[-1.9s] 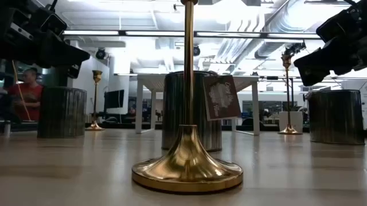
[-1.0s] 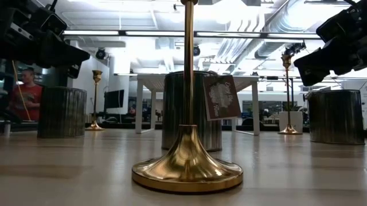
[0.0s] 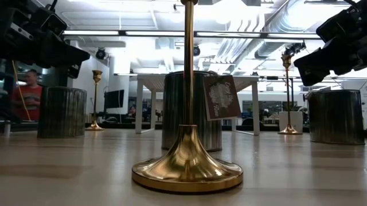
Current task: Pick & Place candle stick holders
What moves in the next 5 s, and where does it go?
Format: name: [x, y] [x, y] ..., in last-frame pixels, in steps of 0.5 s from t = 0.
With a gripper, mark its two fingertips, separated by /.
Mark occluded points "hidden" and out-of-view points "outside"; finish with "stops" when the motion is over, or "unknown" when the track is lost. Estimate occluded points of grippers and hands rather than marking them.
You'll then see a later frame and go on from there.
robot's right gripper: [295, 64]/[295, 64] [295, 64]/[295, 64] [295, 64]/[295, 64] [295, 64]/[295, 64] [295, 64]/[295, 64] [295, 64]/[295, 64] [282, 54]/[282, 54] [288, 61]/[291, 63] [292, 65]/[300, 67] [288, 73]/[298, 74] [284, 81]/[294, 82]

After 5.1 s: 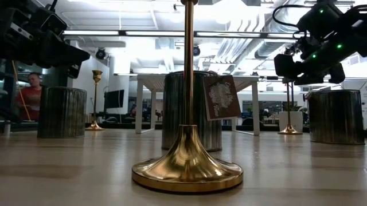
tall brass candlestick holder: [288, 95] [288, 95] [288, 95] [289, 95] [289, 95] [281, 73] [266, 54] [242, 47] [228, 49] [226, 52] [226, 52]
robot's right gripper: [283, 81]/[293, 83] [280, 79]/[290, 80] [283, 79]/[288, 79] [285, 79]/[287, 79] [285, 79]/[286, 79] [278, 58]/[279, 58] [260, 39]/[261, 39] [234, 30]/[235, 30] [224, 38]/[225, 38] [224, 42]/[225, 42] [225, 43]/[226, 44]

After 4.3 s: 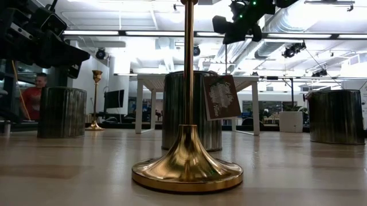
robot's right gripper: [224, 42]/[225, 42] [224, 43]/[225, 43] [224, 45]/[225, 45] [224, 46]/[225, 46] [223, 47]/[224, 47] [222, 48]/[224, 48] [220, 47]/[226, 49] [219, 48]/[229, 50] [232, 43]/[241, 44] [259, 16]/[258, 27] [313, 10]/[291, 28]

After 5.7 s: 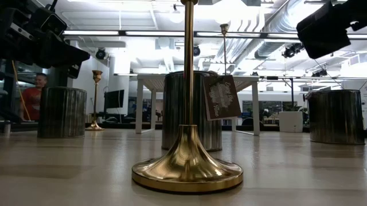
short brass candlestick holder: [188, 92] [188, 92] [188, 92] [188, 92] [188, 92] [189, 88] [125, 38] [177, 2] [200, 10] [200, 32] [201, 54]
robot's right gripper: [344, 9]/[301, 35] outside/[258, 25] outside/[215, 27] [171, 9]/[186, 42] [169, 25]/[181, 50] [173, 29]/[177, 38] outside outside outside [203, 34]/[204, 34] [203, 53]/[203, 54]

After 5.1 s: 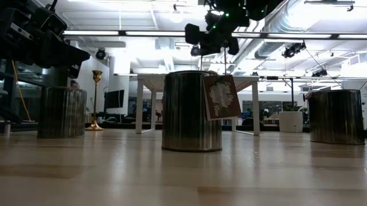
short brass candlestick holder: [201, 58] [199, 62] [197, 64] stops
robot's right gripper: [200, 53]/[201, 53] [198, 56]/[199, 56] [196, 59]/[197, 59] [197, 60]/[198, 60] [198, 61]/[199, 61] [197, 61]/[198, 61] [197, 62]/[199, 62] [194, 62]/[200, 63] [187, 61]/[195, 63] [190, 61]/[198, 63] [191, 62]/[199, 63]

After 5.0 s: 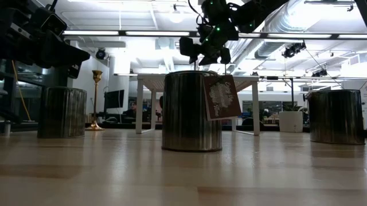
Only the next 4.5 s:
robot's right gripper: [191, 62]/[199, 63] [192, 62]/[200, 63] [192, 61]/[200, 63] [190, 58]/[198, 60] [197, 53]/[205, 55] [216, 41]/[219, 46] [248, 26]/[246, 36] [276, 25]/[270, 36] [284, 29]/[277, 40] [288, 49]/[280, 58]

